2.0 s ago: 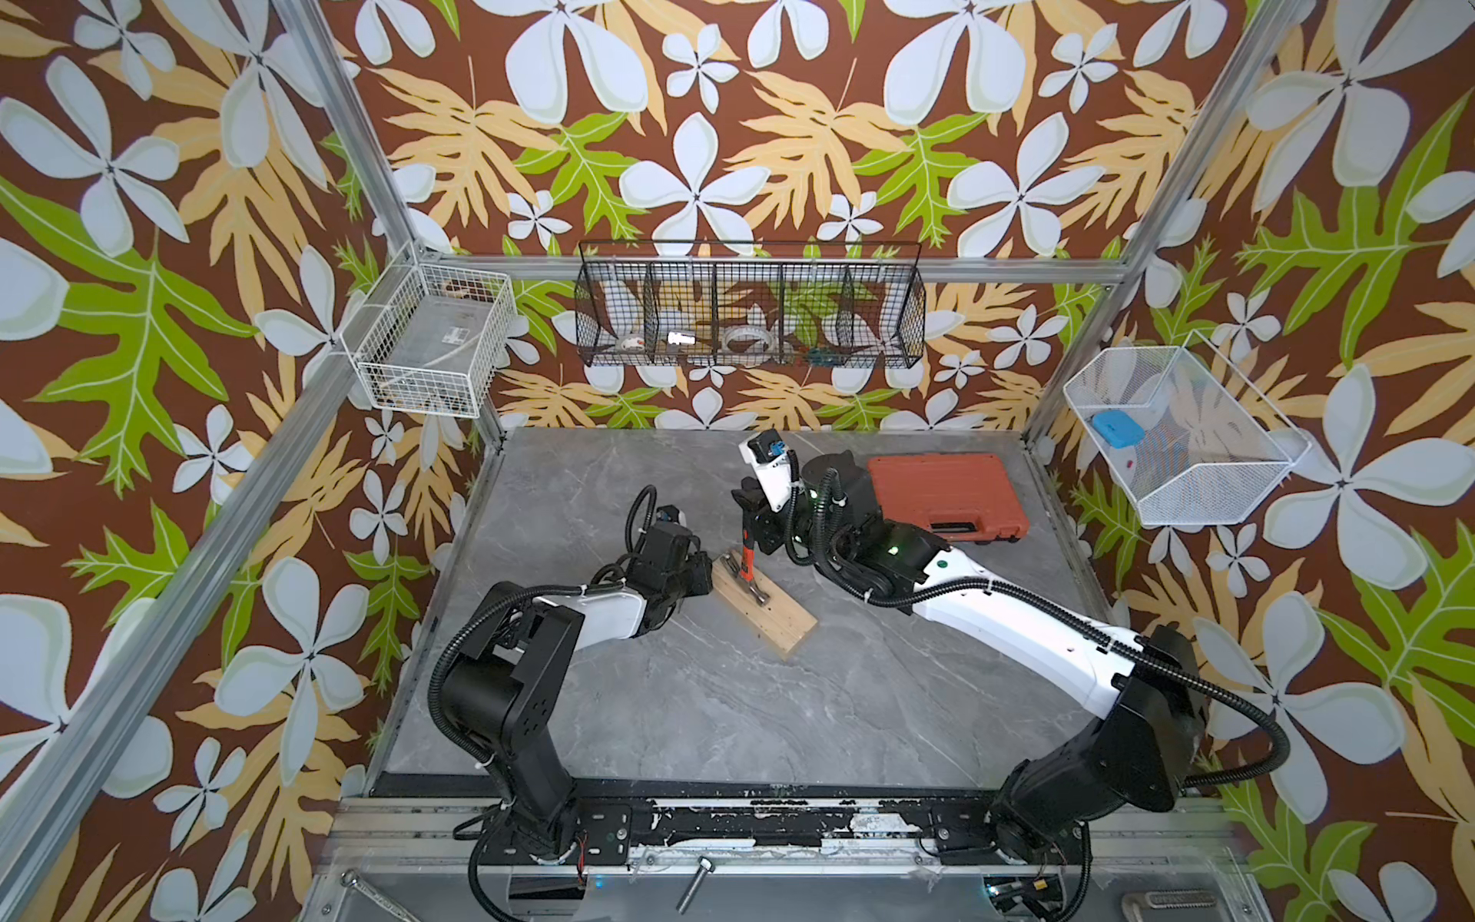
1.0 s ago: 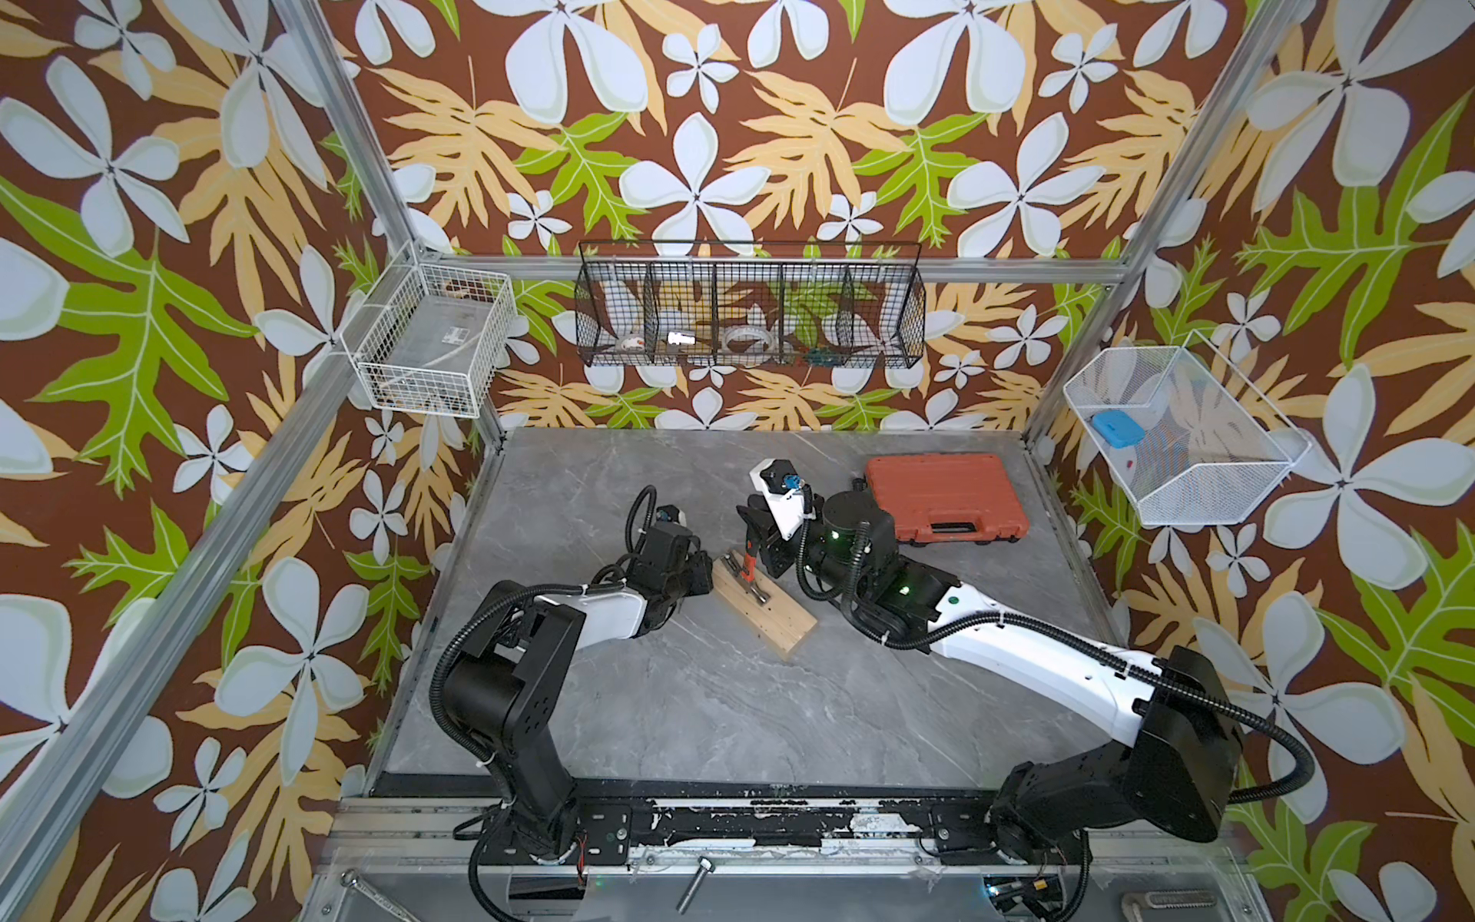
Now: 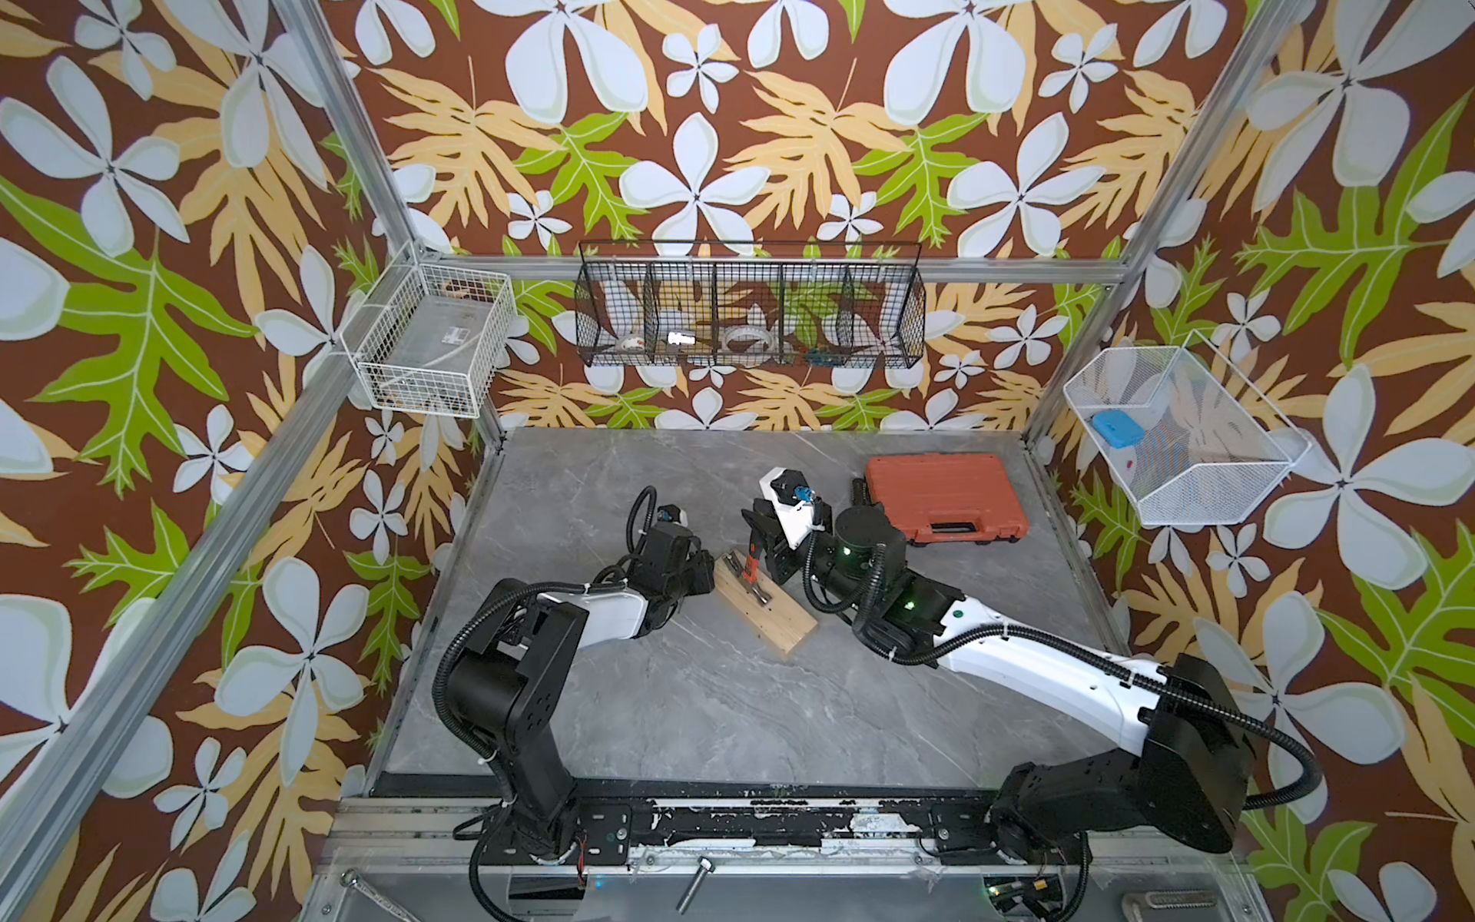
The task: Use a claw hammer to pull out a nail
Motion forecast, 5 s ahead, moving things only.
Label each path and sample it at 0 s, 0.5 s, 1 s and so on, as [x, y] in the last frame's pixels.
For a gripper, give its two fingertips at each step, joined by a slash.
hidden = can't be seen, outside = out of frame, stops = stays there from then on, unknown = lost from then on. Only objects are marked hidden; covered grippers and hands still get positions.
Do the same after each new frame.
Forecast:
claw hammer with red and black handle: [754, 556] [754, 556] [754, 558] [754, 558] [756, 558] [756, 558] [758, 560] [760, 560] [763, 558] [789, 559] [799, 569]
robot's left gripper: [687, 567]/[711, 564] [688, 567]/[712, 563] [688, 570]/[712, 566] [693, 570]/[718, 567] [695, 570]/[719, 567] [694, 572]/[719, 569] [695, 572]/[719, 569] [696, 571]/[720, 568] [693, 570]/[717, 568] [684, 570]/[709, 570] [727, 596]/[746, 610]
robot's right gripper: [743, 513]/[752, 505] [744, 514]/[753, 506] [743, 515]/[753, 507] [743, 516]/[752, 507] [744, 517]/[754, 509] [746, 521]/[756, 512] [751, 526]/[761, 517] [756, 528]/[766, 519] [767, 522]/[777, 513] [794, 514]/[805, 506] [816, 519]/[828, 510]

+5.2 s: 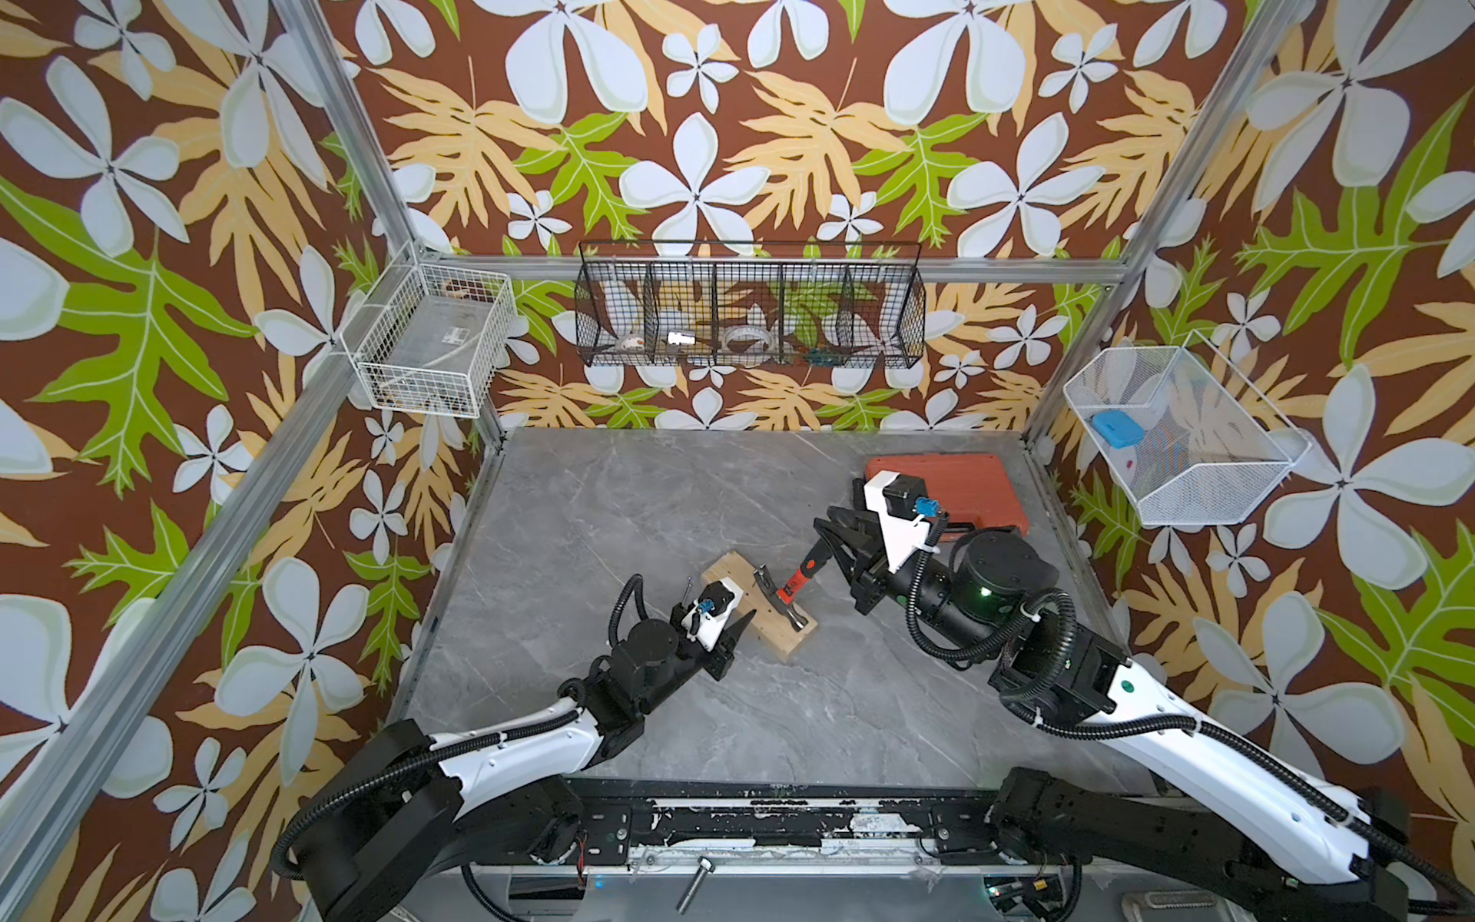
claw hammer with red and black handle: [804, 574] [799, 584] [797, 585] [796, 585] [797, 589] [812, 591] [833, 592] [838, 591] [846, 585] [868, 568] [865, 565]
robot's left gripper: [736, 595]/[753, 610] [736, 591]/[752, 606] [742, 587]/[753, 597] [747, 591]/[749, 593] [737, 579]/[739, 581] [703, 554]/[705, 555] [677, 572]/[680, 572] [675, 583]/[678, 583] [670, 583]/[682, 583] [672, 582]/[696, 581] [683, 591]/[705, 592]
robot's right gripper: [816, 521]/[826, 512] [812, 530]/[822, 520] [812, 532]/[822, 522] [809, 532]/[819, 522] [804, 532]/[813, 522] [823, 528]/[834, 520] [854, 526]/[865, 522] [864, 527]/[875, 524] [884, 525]/[895, 524] [940, 522]/[948, 526] [943, 541]/[947, 547]

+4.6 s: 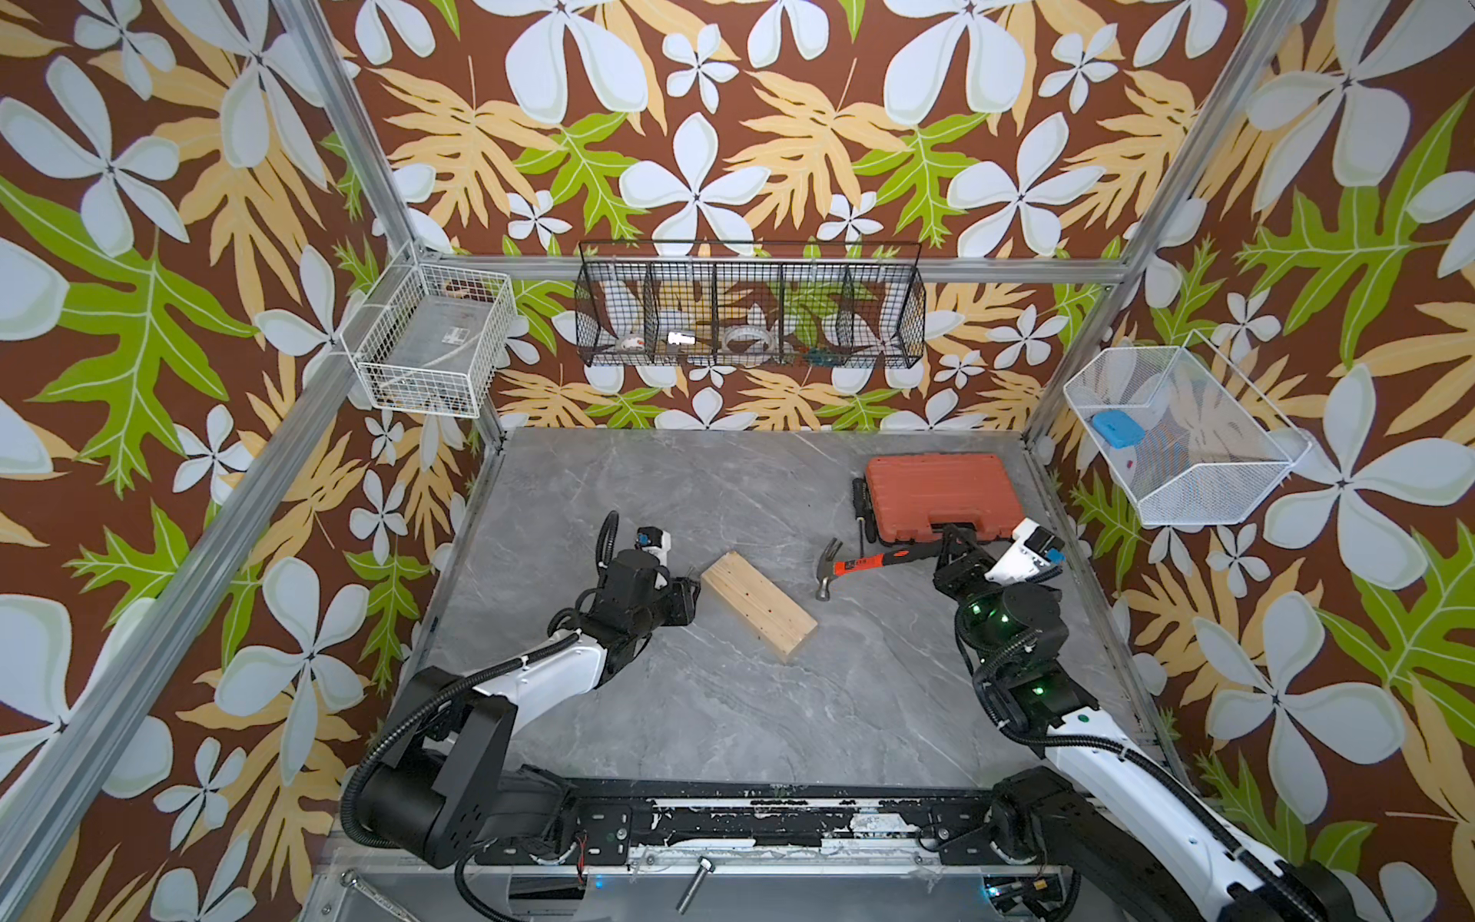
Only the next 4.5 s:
claw hammer with red and black handle: [876, 562] [864, 567] [861, 577] [858, 588] [859, 595] [861, 600] stops
robot's left gripper: [678, 586]/[700, 585] [683, 591]/[704, 591] [684, 592]/[705, 592] [681, 593]/[703, 593] [679, 595]/[700, 594] [674, 593]/[697, 592] [657, 579]/[682, 577] [561, 566]/[607, 552] [548, 575]/[600, 565] [549, 561]/[607, 553]
robot's right gripper: [947, 527]/[954, 532] [944, 548]/[948, 555] [945, 567]/[948, 574] [941, 583]/[942, 591] [932, 601]/[938, 623] [936, 584]/[948, 632] [956, 587]/[981, 637] [966, 550]/[1025, 574] [952, 580]/[1012, 589] [943, 563]/[1003, 567]

